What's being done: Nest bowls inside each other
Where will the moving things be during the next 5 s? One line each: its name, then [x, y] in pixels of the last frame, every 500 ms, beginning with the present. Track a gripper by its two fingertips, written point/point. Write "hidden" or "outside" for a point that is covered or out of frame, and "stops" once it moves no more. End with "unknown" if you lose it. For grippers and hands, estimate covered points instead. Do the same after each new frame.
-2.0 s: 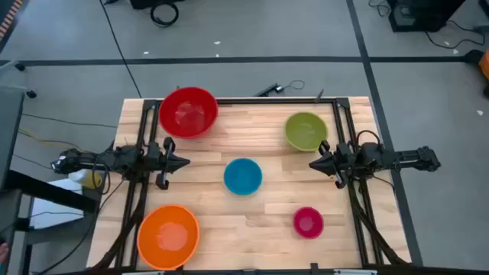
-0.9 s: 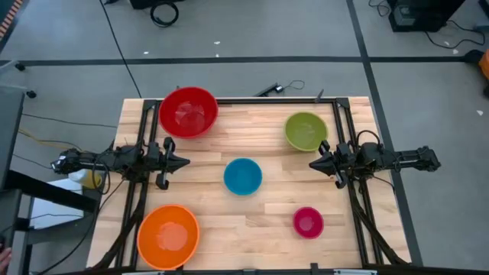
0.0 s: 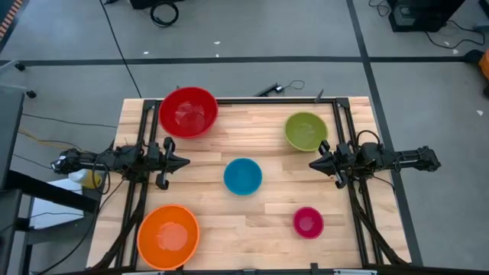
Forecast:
robot's left gripper: [189, 163]/[189, 163] [189, 163]/[189, 163] [189, 163]/[189, 163] [189, 163]/[189, 163] [183, 147]/[183, 147] [176, 137]/[176, 137] [188, 138]/[188, 138] [196, 145]/[197, 146] [199, 137]/[201, 139] [204, 135]/[206, 138] [203, 129]/[205, 132]
robot's right gripper: [310, 166]/[310, 165] [310, 166]/[310, 165] [310, 166]/[310, 165] [310, 166]/[310, 165] [310, 163]/[310, 161] [317, 133]/[317, 132] [323, 120]/[323, 120] [305, 134]/[305, 134] [294, 143]/[294, 143] [291, 136]/[292, 136] [275, 126]/[277, 124]

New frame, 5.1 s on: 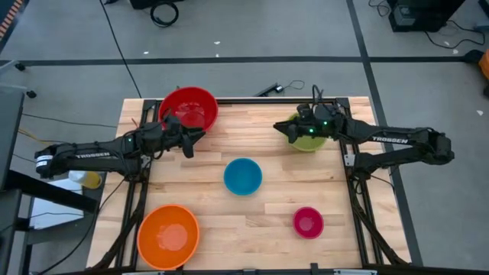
robot's left gripper: [203, 128]/[206, 132] [202, 124]/[205, 127] [208, 132]/[210, 136] [210, 141]/[211, 149] [213, 143]/[214, 151] [220, 130]/[222, 138] [223, 106]/[227, 114] [215, 111]/[221, 116] [197, 161]/[202, 167] [180, 196]/[182, 205] [179, 198]/[179, 207]
robot's right gripper: [273, 126]/[275, 124] [270, 123]/[272, 120] [273, 127]/[276, 124] [271, 146]/[275, 143] [267, 152]/[271, 149] [270, 130]/[275, 128] [254, 127]/[256, 124] [266, 114]/[269, 112] [261, 124]/[263, 121] [238, 157]/[241, 154] [230, 185]/[233, 181]

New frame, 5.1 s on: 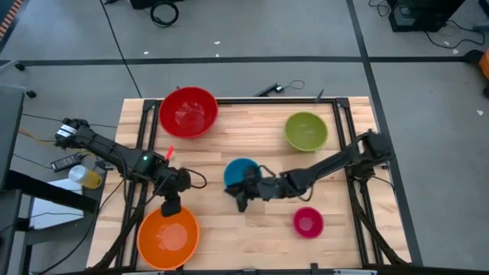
robot's left gripper: [178, 198]/[179, 207] [171, 207]/[173, 215] [181, 201]/[181, 212] [180, 195]/[182, 205] [182, 191]/[184, 201] [182, 190]/[184, 201] [181, 190]/[183, 201] stops
robot's right gripper: [224, 191]/[226, 187] [205, 203]/[208, 199] [197, 203]/[201, 198] [193, 217]/[200, 207] [199, 232]/[205, 221] [201, 222]/[210, 212] [198, 213]/[208, 204] [198, 217]/[208, 210] [193, 222]/[203, 215] [193, 222]/[202, 215] [194, 223]/[198, 217]

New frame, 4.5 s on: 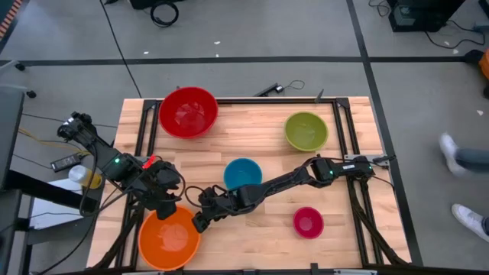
orange bowl: [169, 238] [171, 238] [176, 240] [182, 231] [186, 183] [187, 116] [192, 115] stops
robot's left gripper: [179, 189]/[181, 199] [179, 188]/[181, 199] [179, 188]/[182, 198] [180, 185]/[184, 195] [178, 160]/[182, 168] [166, 117]/[172, 123] [173, 109]/[180, 113] [186, 115]/[194, 118] [197, 128]/[204, 133] [213, 152]/[217, 157] [216, 164]/[218, 171]
robot's right gripper: [193, 222]/[202, 215] [194, 223]/[198, 217] [196, 221]/[198, 219] [197, 208]/[198, 207] [197, 170]/[197, 169] [207, 94]/[208, 94] [207, 98]/[208, 97] [207, 88]/[210, 87] [222, 84]/[225, 82] [241, 128]/[245, 124] [258, 159]/[261, 155]

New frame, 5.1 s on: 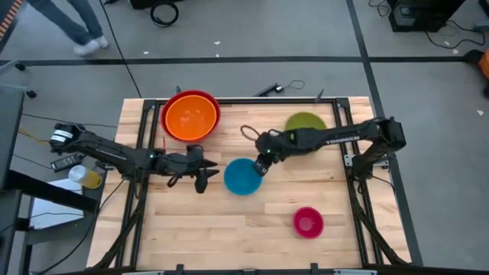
green bowl: [306, 131] [306, 131] [302, 130] [282, 123] [262, 116] [240, 112] [215, 113] [194, 115] [190, 118] stops
robot's left gripper: [218, 164]/[220, 170] [218, 164]/[221, 169] [218, 163]/[221, 169] [218, 163]/[221, 169] [214, 150]/[217, 155] [186, 127]/[189, 131] [173, 121]/[178, 124] [172, 124]/[176, 127] [176, 134]/[180, 136] [188, 150]/[192, 154] [190, 161]/[193, 165]
robot's right gripper: [257, 161]/[261, 157] [285, 146]/[290, 142] [284, 141]/[288, 137] [291, 144]/[295, 141] [265, 132]/[265, 131] [225, 122]/[225, 122] [204, 133]/[204, 132] [198, 131]/[197, 127] [203, 124]/[207, 115] [232, 151]/[238, 144] [248, 167]/[252, 159]

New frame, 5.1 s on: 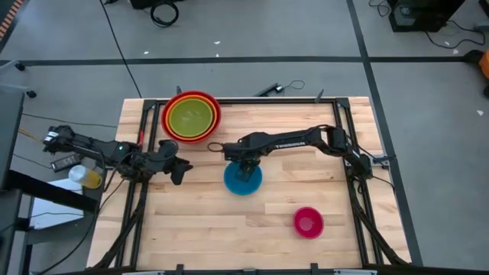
orange bowl: [191, 118] [189, 115] [186, 110] stops
blue bowl: [243, 176] [212, 152] [198, 112] [192, 107] [188, 109] stops
robot's left gripper: [190, 162]/[193, 166] [188, 151]/[191, 154] [181, 136]/[185, 138] [174, 121]/[179, 122] [176, 119]/[182, 118] [190, 126]/[195, 127] [204, 140]/[207, 143] [209, 166]/[211, 171] [218, 177]/[220, 182] [224, 183]/[226, 188] [224, 183]/[226, 188]
robot's right gripper: [248, 169]/[252, 162] [216, 143]/[216, 142] [206, 101]/[206, 101] [201, 98]/[202, 97] [211, 92]/[215, 90] [231, 102]/[235, 99] [244, 134]/[247, 127] [263, 163]/[266, 155] [298, 185]/[302, 179] [313, 210]/[316, 203] [307, 216]/[311, 209]

